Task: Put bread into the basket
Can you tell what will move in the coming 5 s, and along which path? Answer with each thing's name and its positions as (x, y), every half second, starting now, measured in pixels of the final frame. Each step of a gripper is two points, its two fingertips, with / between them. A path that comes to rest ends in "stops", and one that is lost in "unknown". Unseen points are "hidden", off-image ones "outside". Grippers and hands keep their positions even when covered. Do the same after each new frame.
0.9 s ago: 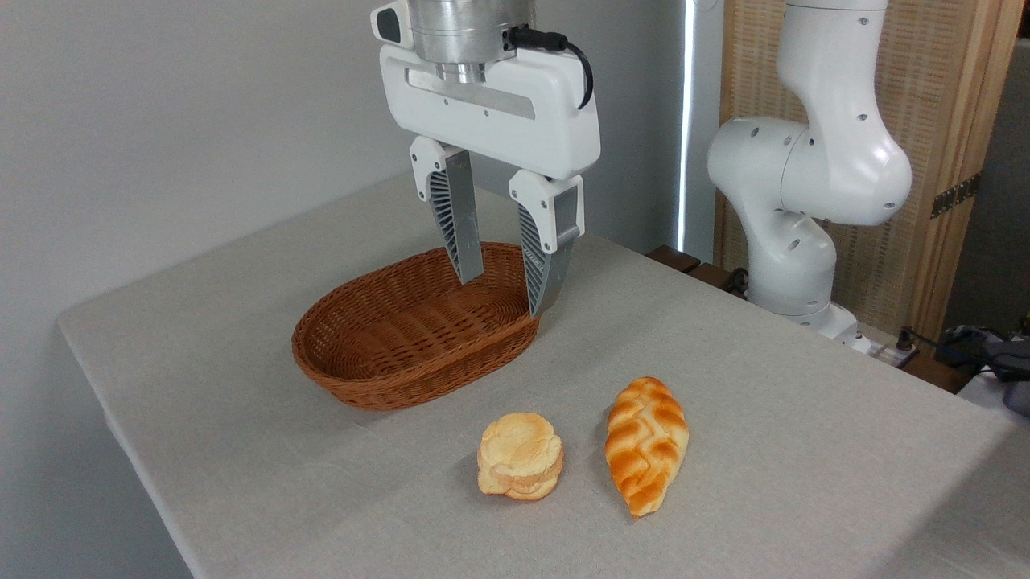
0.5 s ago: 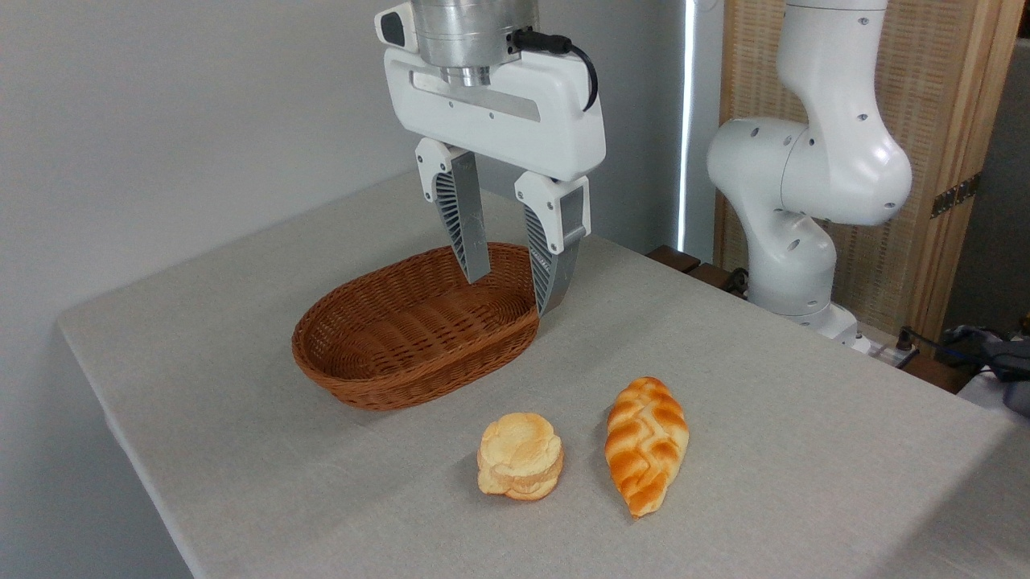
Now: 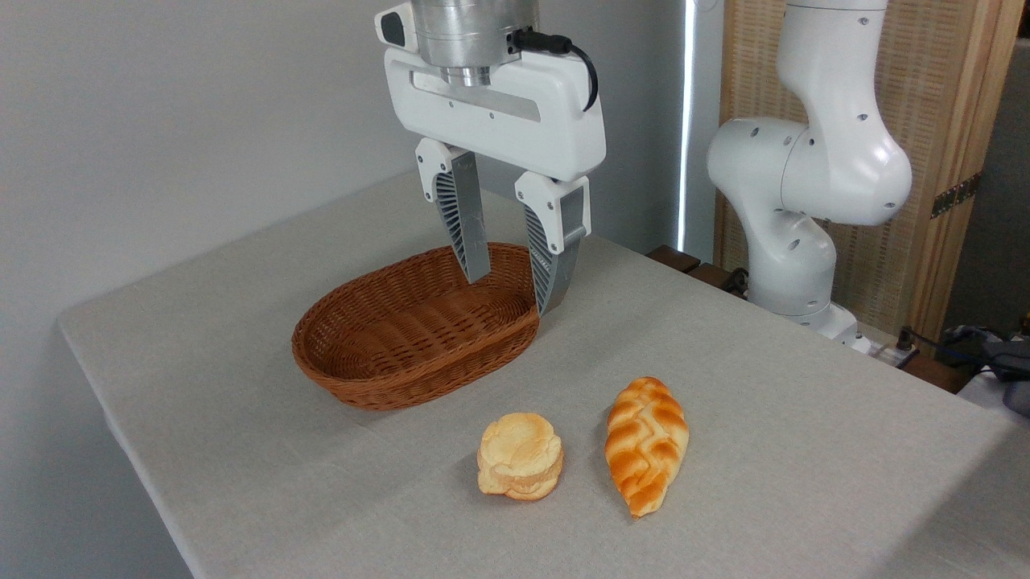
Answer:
round bread bun: (520, 455) (520, 455) (520, 455) (520, 455) (520, 455) (520, 455) (518, 456) (513, 458) (512, 463) (483, 444) (426, 343)
robot gripper: (476, 280)/(544, 314) (479, 279)/(547, 312) (483, 279)/(550, 311) (487, 286)/(554, 319) (499, 327)/(563, 364) (508, 380)/(568, 419) (506, 428)/(565, 468) (499, 441)/(555, 483) (504, 449)/(542, 477) (481, 427)/(509, 449) (424, 326)/(450, 346)

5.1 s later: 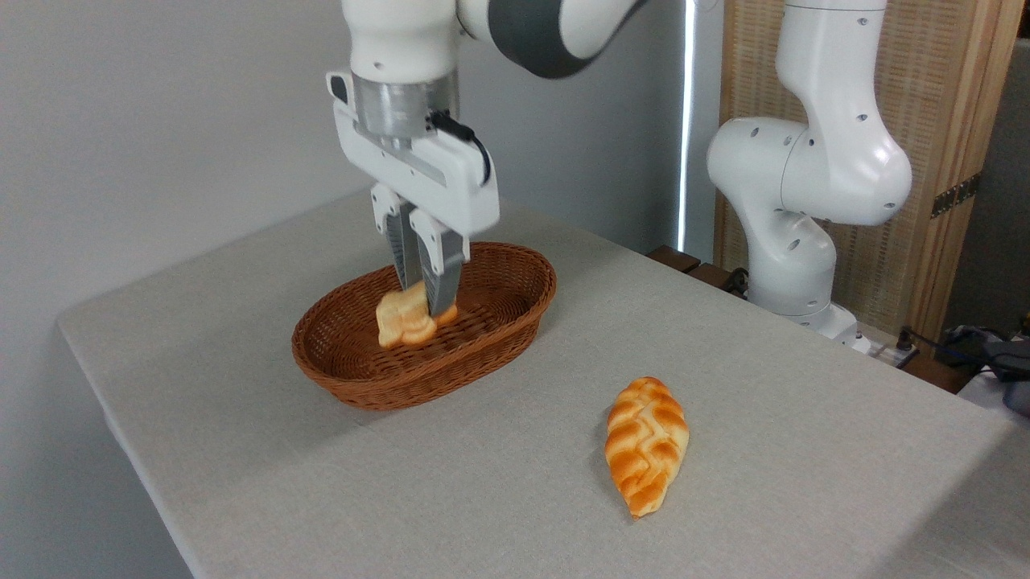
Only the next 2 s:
round bread bun: (414, 314) (422, 283) (431, 302) (438, 310) (443, 317)
robot gripper: (410, 298)/(436, 317) (418, 272)/(444, 289) (414, 262)/(454, 293) (422, 276)/(471, 312) (428, 288)/(484, 328)

